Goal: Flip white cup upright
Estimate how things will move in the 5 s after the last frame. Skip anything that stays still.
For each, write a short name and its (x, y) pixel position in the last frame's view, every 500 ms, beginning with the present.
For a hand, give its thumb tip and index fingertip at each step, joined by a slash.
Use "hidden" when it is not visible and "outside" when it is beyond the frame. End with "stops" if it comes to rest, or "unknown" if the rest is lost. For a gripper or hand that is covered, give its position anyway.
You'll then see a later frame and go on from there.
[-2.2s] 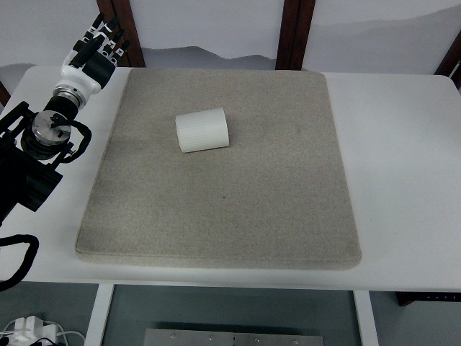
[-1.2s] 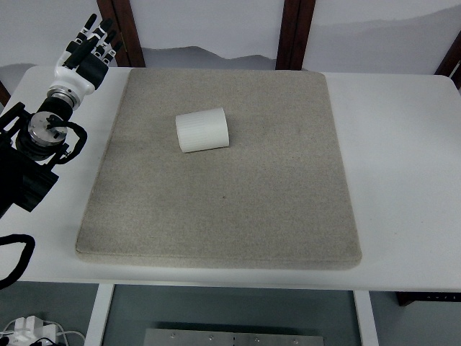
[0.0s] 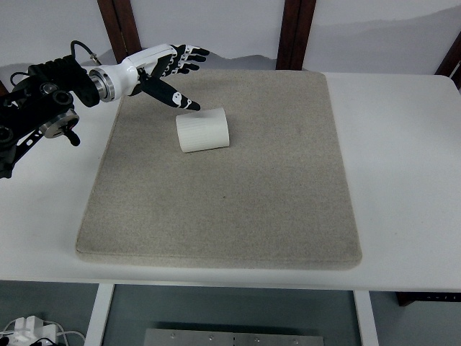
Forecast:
white cup: (202, 130) (202, 130) (202, 130) (202, 130) (202, 130) (202, 129) (201, 130) (208, 123) (216, 109) (220, 83) (205, 70)
black and white robot hand: (199, 108)/(209, 53) (205, 122)/(219, 72) (209, 132)/(225, 86) (213, 140)/(230, 95) (218, 142)/(235, 98) (221, 147)/(239, 105) (220, 147)/(237, 113) (227, 139)/(242, 110) (235, 122)/(249, 95) (236, 89)/(248, 58) (215, 71)/(225, 35)

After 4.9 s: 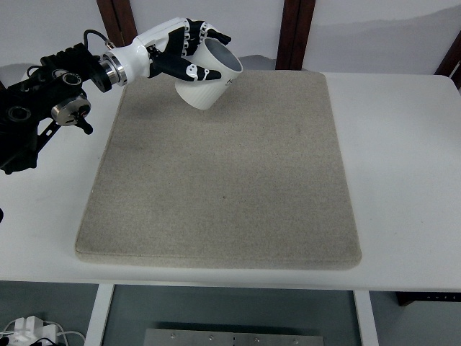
white cup: (209, 74) (191, 59) (178, 59) (177, 83) (178, 97) (179, 111) (180, 118) (181, 120) (175, 128) stops
black and white robot hand: (220, 76)/(230, 40) (198, 57)/(207, 19) (181, 56)/(189, 18) (182, 80)/(188, 44) (184, 96)/(191, 58) (186, 111)/(193, 72) (186, 119)/(193, 76) (185, 121)/(191, 72) (181, 120)/(187, 68) (185, 106)/(190, 50) (184, 70)/(183, 11)

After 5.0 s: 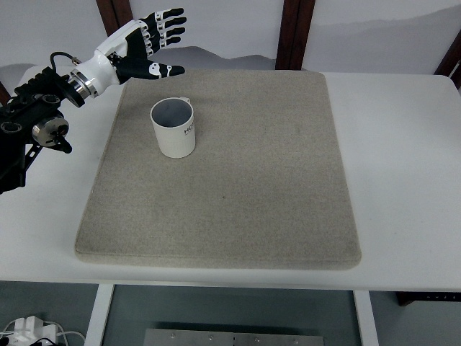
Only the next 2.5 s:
black and white robot hand: (184, 70)/(183, 11) (159, 54)/(149, 0) (139, 41)/(124, 5) (124, 33)/(106, 13) (116, 39)/(108, 27) (97, 45)/(103, 23)

